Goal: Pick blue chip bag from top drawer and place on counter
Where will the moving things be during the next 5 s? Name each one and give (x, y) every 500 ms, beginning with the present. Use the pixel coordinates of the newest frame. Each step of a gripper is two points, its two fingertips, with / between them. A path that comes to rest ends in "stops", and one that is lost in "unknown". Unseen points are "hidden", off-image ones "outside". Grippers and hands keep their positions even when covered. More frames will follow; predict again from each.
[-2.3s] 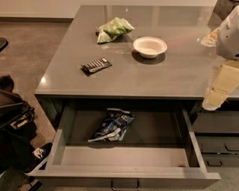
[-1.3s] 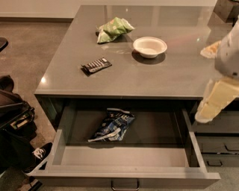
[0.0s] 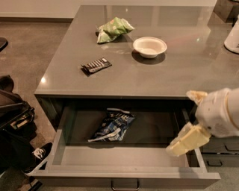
robot gripper: (170, 152)/(188, 94) (156, 156)/(177, 102) (142, 161)/(166, 111) (129, 162)/(156, 117) (117, 155)/(145, 115) (111, 152)/(138, 113) (107, 150)/(136, 113) (103, 148)/(129, 111) (100, 147)/(124, 109) (100, 148)/(122, 110) (100, 151)/(118, 114)

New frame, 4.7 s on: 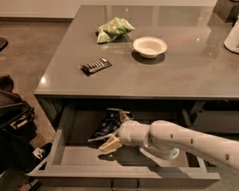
blue chip bag: (113, 126) (109, 127) (107, 127) (107, 127) (108, 126) (111, 126) (117, 119) (126, 120) (133, 115) (132, 96) (128, 68)
gray drawer with metal handle: (126, 145) (126, 145) (126, 142) (126, 137) (126, 132) (126, 135) stops
robot gripper: (100, 149)/(121, 110) (100, 152)/(117, 115) (103, 149)/(115, 118) (106, 143)/(114, 120) (110, 137)/(113, 122) (113, 135)/(116, 122) (118, 129)/(120, 116) (127, 130)/(129, 117) (134, 126)/(136, 113) (134, 104)/(135, 92) (131, 74)/(131, 62)

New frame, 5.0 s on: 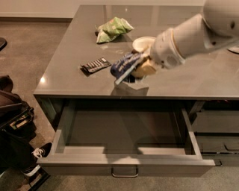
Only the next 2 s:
blue chip bag: (128, 68) (126, 66) (125, 65) (124, 68) (124, 71)
robot gripper: (131, 74)/(131, 62) (129, 72)/(130, 61) (127, 69)/(128, 59) (129, 77)/(131, 51) (130, 85)/(134, 42)

